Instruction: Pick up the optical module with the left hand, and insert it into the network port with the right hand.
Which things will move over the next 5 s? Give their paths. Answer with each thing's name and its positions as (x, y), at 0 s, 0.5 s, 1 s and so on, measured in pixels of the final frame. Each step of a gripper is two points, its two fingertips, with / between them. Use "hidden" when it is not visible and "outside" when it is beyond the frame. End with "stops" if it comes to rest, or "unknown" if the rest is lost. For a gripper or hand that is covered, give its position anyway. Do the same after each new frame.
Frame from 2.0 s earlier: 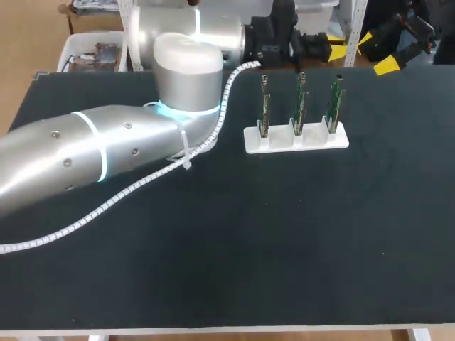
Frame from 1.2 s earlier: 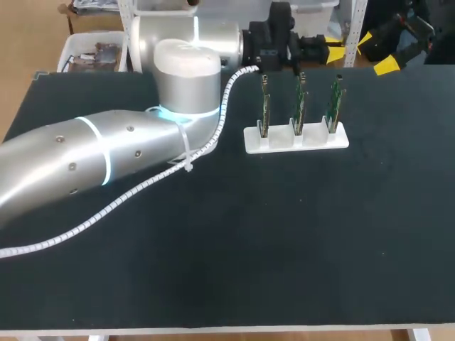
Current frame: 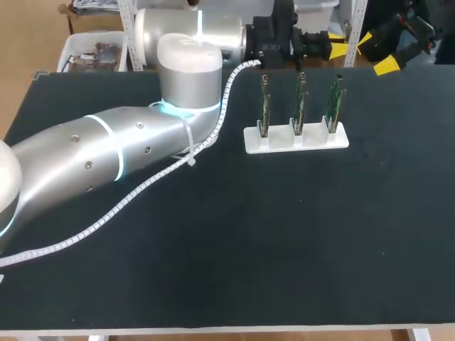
robot's right gripper: (374, 70)/(358, 51) (374, 70)/(358, 51) (372, 62)/(356, 41) (368, 47)/(354, 27) (360, 45)/(347, 24) (355, 39)/(341, 17) (350, 42)/(336, 20) (347, 41)/(333, 19) (348, 41)/(334, 19) (349, 39)/(337, 19) (345, 32)/(343, 29)

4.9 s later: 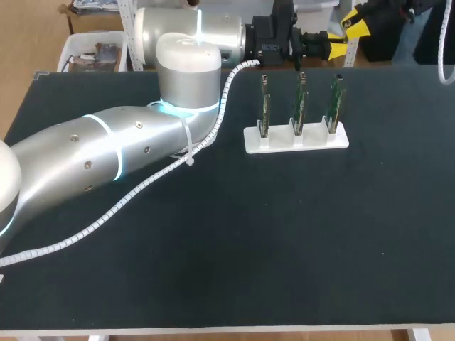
small metal optical module: (346, 36) (345, 36) (344, 36) (343, 37) (343, 39) (343, 40) (343, 43) (343, 47) (344, 52) (344, 55) (344, 58)
robot's left gripper: (344, 44)/(345, 48) (344, 44)/(345, 48) (341, 36)/(347, 57) (324, 33)/(331, 59) (319, 40)/(322, 67) (319, 42)/(322, 68) (312, 45)/(317, 70) stops
robot's right gripper: (346, 34)/(342, 27) (345, 33)/(343, 29) (343, 32)/(341, 29) (342, 31)/(340, 28) (342, 33)/(340, 30) (342, 34)/(340, 31) (343, 34)/(341, 31) (344, 36)/(342, 32) (344, 46)/(342, 42) (345, 54)/(342, 50) (345, 56)/(342, 53)

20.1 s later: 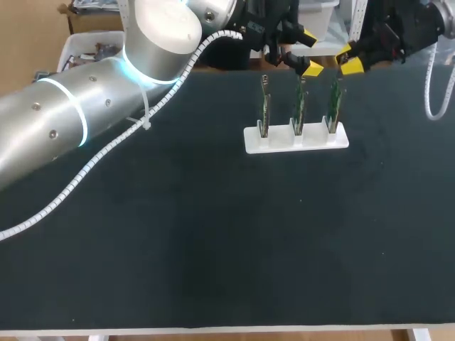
small metal optical module: (341, 70) (341, 68) (342, 66) (343, 64) (343, 67) (341, 70) (340, 74) (339, 77) stops
robot's right gripper: (340, 69)/(336, 61) (342, 66)/(334, 53) (341, 51)/(338, 47) (339, 46)/(339, 46) (341, 52)/(341, 52) (340, 57)/(340, 57) (341, 65)/(340, 65) (338, 68)/(338, 67) (338, 70)/(338, 69) stops

